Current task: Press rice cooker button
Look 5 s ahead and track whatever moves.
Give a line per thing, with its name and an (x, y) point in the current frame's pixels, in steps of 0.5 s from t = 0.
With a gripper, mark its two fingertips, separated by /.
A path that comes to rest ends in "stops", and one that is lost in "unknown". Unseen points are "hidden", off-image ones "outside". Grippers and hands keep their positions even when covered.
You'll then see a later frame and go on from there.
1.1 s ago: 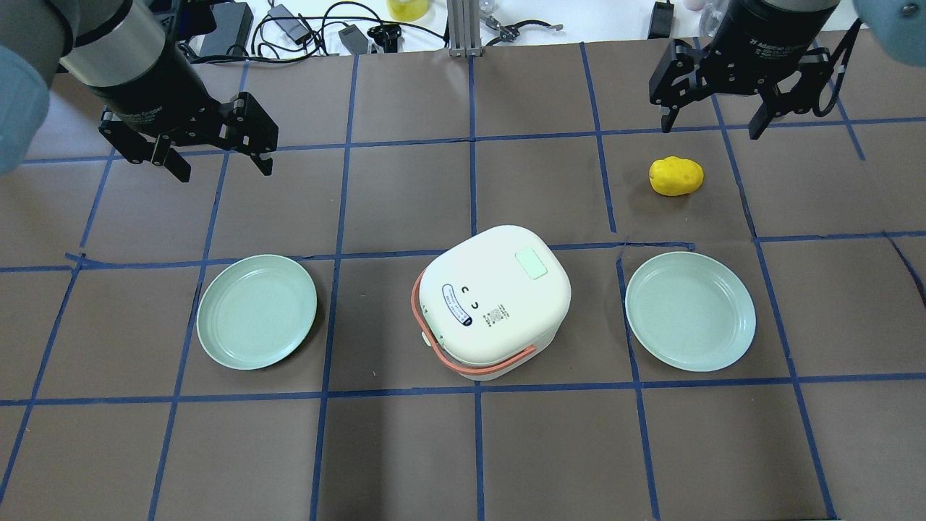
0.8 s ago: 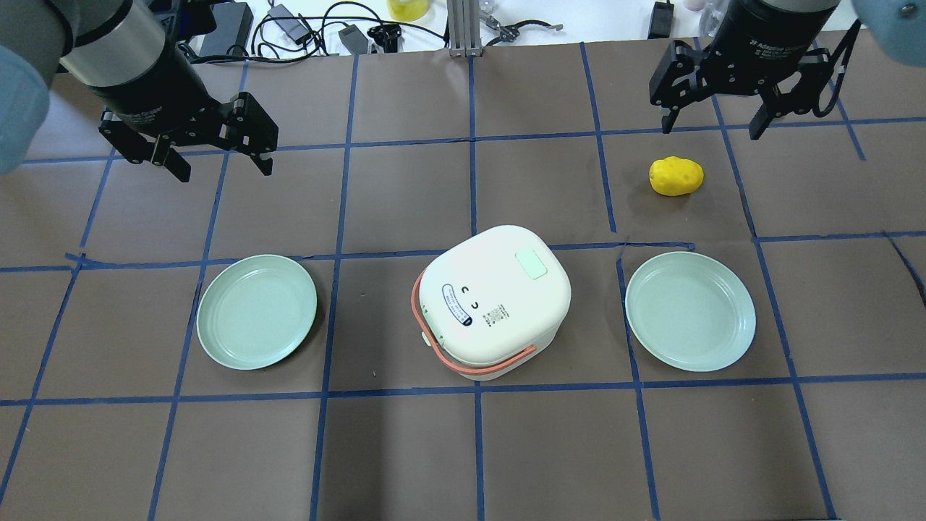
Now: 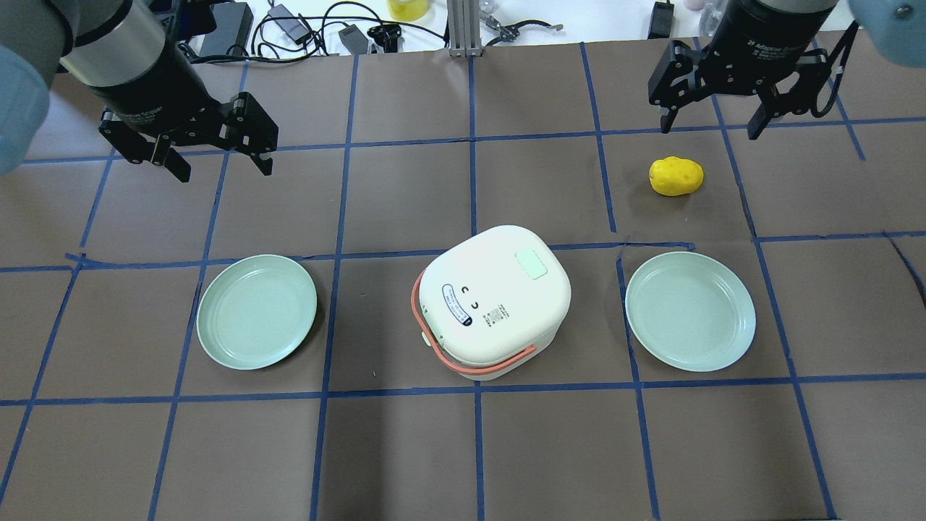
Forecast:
robot's right gripper: (668, 126)/(749, 132) (671, 128)/(752, 135) (649, 136)/(723, 144) (615, 185)/(631, 187) (575, 217)/(575, 217) (548, 230)/(548, 230) (541, 247)/(541, 247) (537, 254)/(537, 254) stops

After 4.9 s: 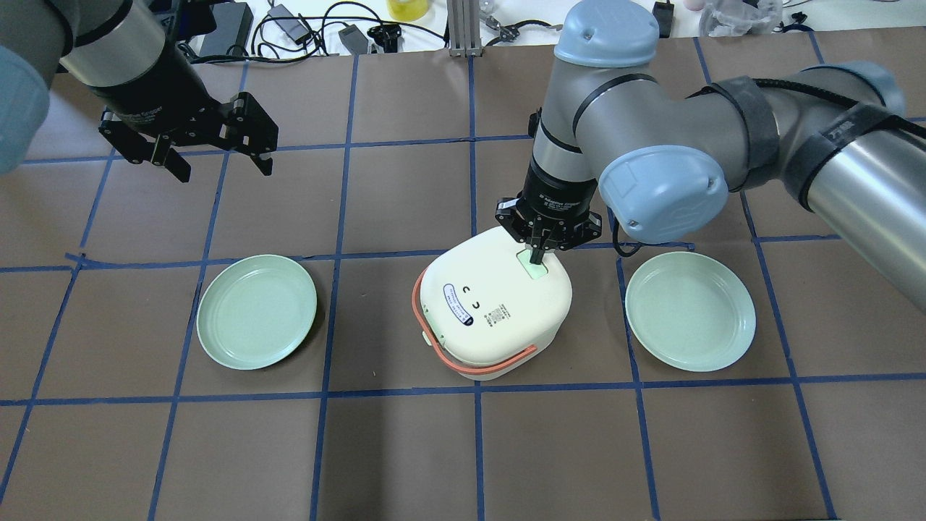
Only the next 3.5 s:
robot's right gripper: (537, 257)/(537, 257) (538, 258)/(538, 258) (535, 229)/(537, 230) (514, 171)/(567, 186) (561, 152)/(640, 159) (630, 137)/(710, 144) (636, 135)/(716, 138) (649, 130)/(729, 134)

